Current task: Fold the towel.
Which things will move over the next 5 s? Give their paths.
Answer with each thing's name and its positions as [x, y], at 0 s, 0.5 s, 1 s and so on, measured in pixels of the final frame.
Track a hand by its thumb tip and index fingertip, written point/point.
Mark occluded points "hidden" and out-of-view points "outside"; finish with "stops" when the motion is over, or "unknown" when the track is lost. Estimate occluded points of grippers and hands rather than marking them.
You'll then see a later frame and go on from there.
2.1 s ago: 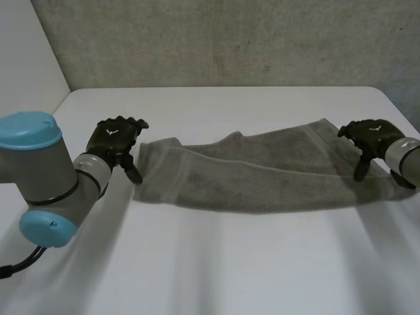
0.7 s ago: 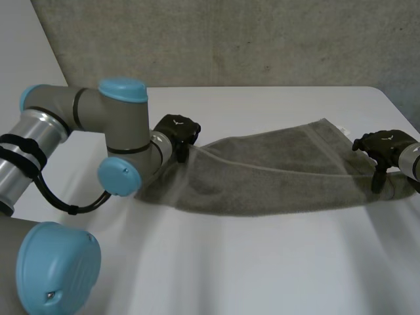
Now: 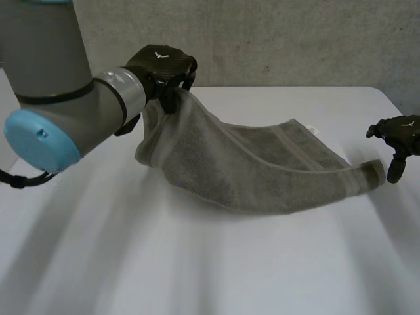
gray towel: [249, 161] [246, 177] [244, 182] [239, 182] [239, 183] [238, 184] [238, 178] [240, 151] [241, 124] [210, 80] [226, 131]
left robot hand: [170, 111]/[185, 90] [159, 177]/[178, 146] [148, 206]/[170, 175] [140, 201]/[160, 172] [137, 205]/[156, 174] [130, 202]/[149, 170] [131, 196]/[148, 167] [117, 134]/[129, 107] [104, 71]/[111, 48] [114, 80]/[120, 58] [102, 98]/[111, 75]
right robot hand: [392, 181]/[368, 136] [375, 189]/[346, 149] [367, 180]/[348, 157] [361, 165]/[342, 148] [368, 191]/[344, 170] [368, 191]/[345, 170] [368, 177]/[345, 156] [366, 117]/[345, 95] [364, 58]/[344, 35] [352, 80]/[331, 56] [357, 104]/[335, 79]

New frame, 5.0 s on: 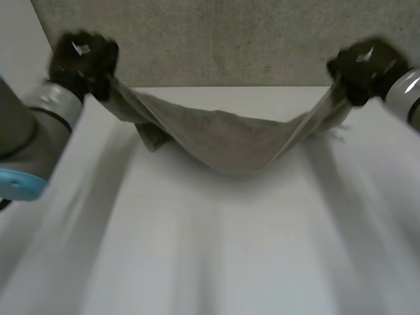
gray towel: [226, 131] [220, 184] [220, 160] [205, 102] [219, 149] [232, 186] [233, 203] [230, 196] [228, 186] [224, 158] [218, 143]
left robot hand: [102, 98]/[111, 75] [92, 114]/[105, 94] [122, 105]/[136, 83] [112, 85]/[119, 63] [100, 153]/[111, 133] [82, 163]/[94, 141] [85, 175]/[96, 155] [58, 155]/[73, 131] [71, 131]/[84, 109] [104, 109]/[113, 89] [114, 147]/[123, 126]
right robot hand: [357, 104]/[335, 79] [344, 140]/[317, 121] [316, 109]/[299, 89] [324, 91]/[304, 66] [346, 137]/[325, 113] [375, 144]/[352, 118] [373, 176]/[350, 154] [403, 168]/[374, 143] [385, 139]/[359, 117] [341, 110]/[322, 89] [324, 160]/[301, 137]

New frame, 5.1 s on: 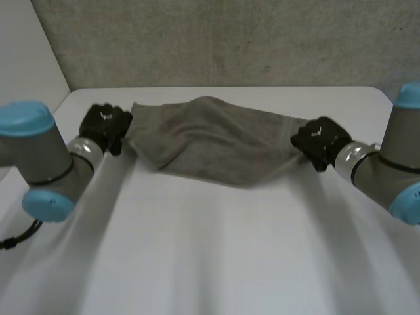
gray towel: [217, 140] [226, 151] [230, 157] [230, 159] [229, 161] [228, 161] [228, 161] [269, 164] [253, 167] [244, 168] [241, 168]
left robot hand: [115, 154]/[125, 133] [78, 163]/[93, 138] [82, 158]/[95, 133] [111, 143]/[120, 122] [123, 138]/[132, 100] [118, 154]/[132, 94] [119, 177]/[134, 108] [122, 182]/[135, 112] [122, 179]/[133, 107] [124, 180]/[136, 109] [126, 184]/[139, 113]
right robot hand: [320, 170]/[297, 146] [379, 171]/[353, 147] [384, 162]/[361, 139] [353, 147]/[338, 125] [352, 140]/[337, 107] [351, 172]/[330, 129] [346, 183]/[328, 159] [403, 164]/[389, 142] [270, 145]/[251, 123] [263, 164]/[244, 141] [300, 191]/[282, 168]

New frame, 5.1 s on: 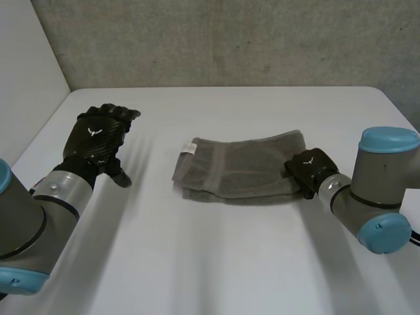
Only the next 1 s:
gray towel: [241, 168] [210, 167] [207, 172]
left robot hand: [127, 184]/[139, 114] [135, 154]/[145, 77] [169, 144]/[175, 75]
right robot hand: [308, 197]/[289, 173] [202, 186]/[181, 164] [234, 176]/[212, 121]

